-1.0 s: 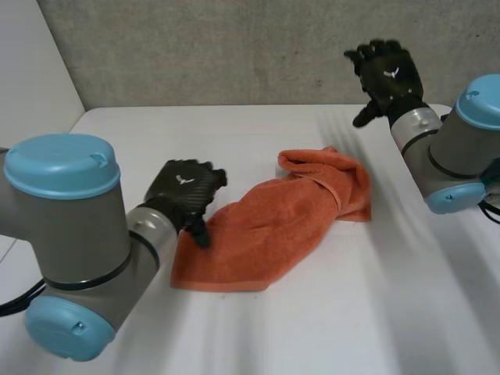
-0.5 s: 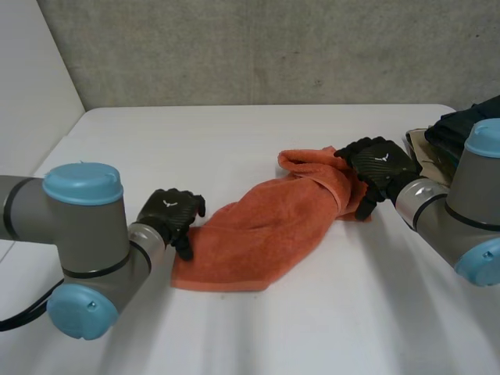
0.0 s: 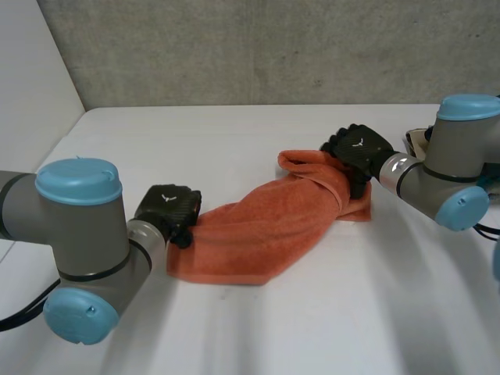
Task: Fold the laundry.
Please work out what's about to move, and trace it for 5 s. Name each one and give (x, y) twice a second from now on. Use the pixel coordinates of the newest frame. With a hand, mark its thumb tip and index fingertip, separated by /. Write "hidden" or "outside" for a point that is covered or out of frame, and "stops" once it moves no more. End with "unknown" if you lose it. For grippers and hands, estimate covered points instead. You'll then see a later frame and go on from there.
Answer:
orange towel: (272, 218) (267, 191) (257, 214) (246, 237) (248, 222) (250, 207) (254, 193) (259, 182) (256, 176) (247, 73) (252, 168)
left robot hand: (186, 243)/(193, 226) (171, 115)/(178, 95) (172, 93)/(181, 73) (173, 70)/(184, 51) (159, 134)/(168, 102) (144, 197)/(153, 153) (125, 219)/(132, 176) (101, 180)/(105, 156) (103, 135)/(107, 120) outside (119, 180)/(126, 163)
right robot hand: (355, 195)/(323, 151) (344, 235)/(320, 213) (321, 244)/(300, 208) (298, 252)/(280, 204) (314, 241)/(299, 205) (331, 230)/(318, 206) (353, 211)/(341, 194) (381, 181)/(368, 164) (386, 154)/(372, 138) (398, 49)/(387, 34) (366, 191)/(354, 169)

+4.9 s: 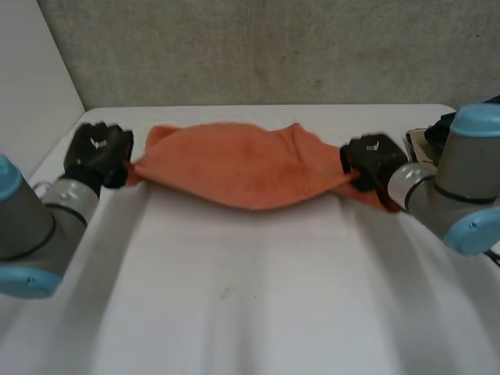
orange towel: (250, 164) (262, 186) (261, 185) (258, 189) (246, 206) (239, 219) (239, 221) (237, 220) (231, 211) (238, 202) (249, 145)
left robot hand: (121, 180)/(128, 162) (112, 184)/(118, 166) (109, 175)/(115, 158) (106, 174)/(112, 157) (80, 160)/(84, 143) (78, 166)/(83, 150) (95, 180)/(100, 164) (97, 180)/(102, 164) (80, 167)/(85, 150) (65, 152)/(69, 136) (65, 114)/(70, 99)
right robot hand: (355, 184)/(346, 170) (410, 216)/(387, 167) (408, 234)/(358, 191) (410, 232)/(362, 205) (432, 187)/(406, 166) (421, 203)/(401, 167) (391, 265)/(364, 212) (383, 264)/(362, 224) (414, 204)/(395, 182) (453, 162)/(430, 145) (430, 123)/(416, 100)

